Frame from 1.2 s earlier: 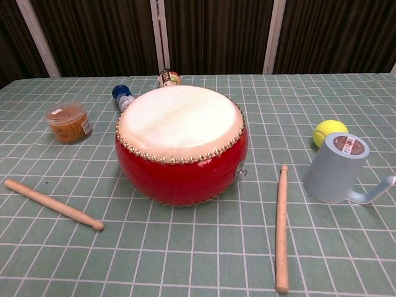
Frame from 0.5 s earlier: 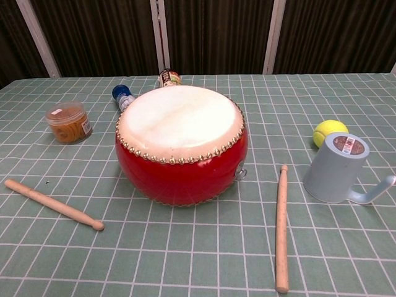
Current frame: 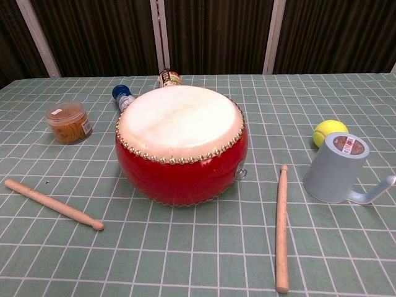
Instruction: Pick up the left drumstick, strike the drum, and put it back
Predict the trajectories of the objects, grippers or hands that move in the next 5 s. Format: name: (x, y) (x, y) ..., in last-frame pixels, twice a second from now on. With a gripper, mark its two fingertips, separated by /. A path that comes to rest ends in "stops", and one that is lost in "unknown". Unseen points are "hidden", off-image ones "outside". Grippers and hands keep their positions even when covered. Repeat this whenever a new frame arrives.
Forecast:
wooden drumstick: (54, 204) (54, 204) (54, 204) (54, 204) (56, 200) (60, 192) (67, 100) (95, 50) (103, 95) (72, 137) hidden
left gripper: outside outside (15, 176)/(9, 190) (33, 185)/(24, 197) (36, 185)/(30, 195) (33, 178)/(28, 186) (33, 90)/(32, 102) (60, 43)/(59, 58) (79, 88)/(72, 103) (54, 133)/(48, 146) outside

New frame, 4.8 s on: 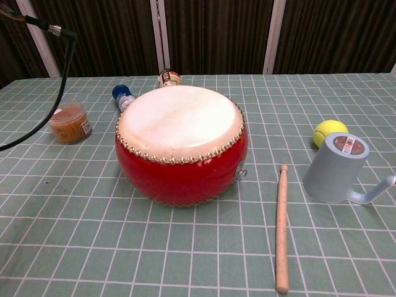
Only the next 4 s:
wooden drumstick: hidden (139, 73) (92, 124) (49, 67) (2, 146) (1, 181) (61, 197) (70, 191) (70, 191)
left gripper: outside (109, 64)/(104, 82) (71, 119)/(64, 132) (45, 64)/(42, 85) (7, 140)/(2, 156) (0, 175)/(0, 189) (20, 136)/(0, 162) outside outside

